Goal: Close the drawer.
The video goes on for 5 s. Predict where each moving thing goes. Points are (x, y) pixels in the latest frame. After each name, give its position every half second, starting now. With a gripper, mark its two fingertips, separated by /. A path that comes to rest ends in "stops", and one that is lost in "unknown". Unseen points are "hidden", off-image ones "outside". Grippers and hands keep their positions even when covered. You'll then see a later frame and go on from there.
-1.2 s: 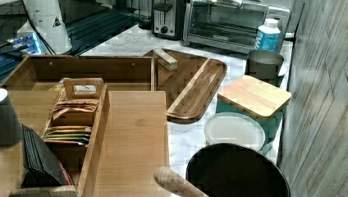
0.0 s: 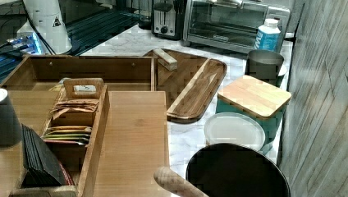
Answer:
black robot gripper: outside outside (176, 16)/(174, 15) (174, 22)/(172, 21) (169, 29)/(167, 28) (164, 37)/(162, 36) (149, 46)/(148, 44) (133, 55)/(133, 53) (119, 62)/(120, 60) (112, 66)/(113, 63) (114, 67)/(115, 65)

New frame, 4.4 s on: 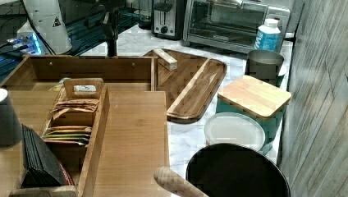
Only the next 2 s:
wooden drawer: (83, 81) (81, 83) (78, 91) (70, 108) (63, 124)
black robot gripper: (112, 65)/(113, 63) (114, 67)/(114, 64) (111, 73)/(112, 70) (102, 85)/(103, 82) (94, 97)/(95, 94)

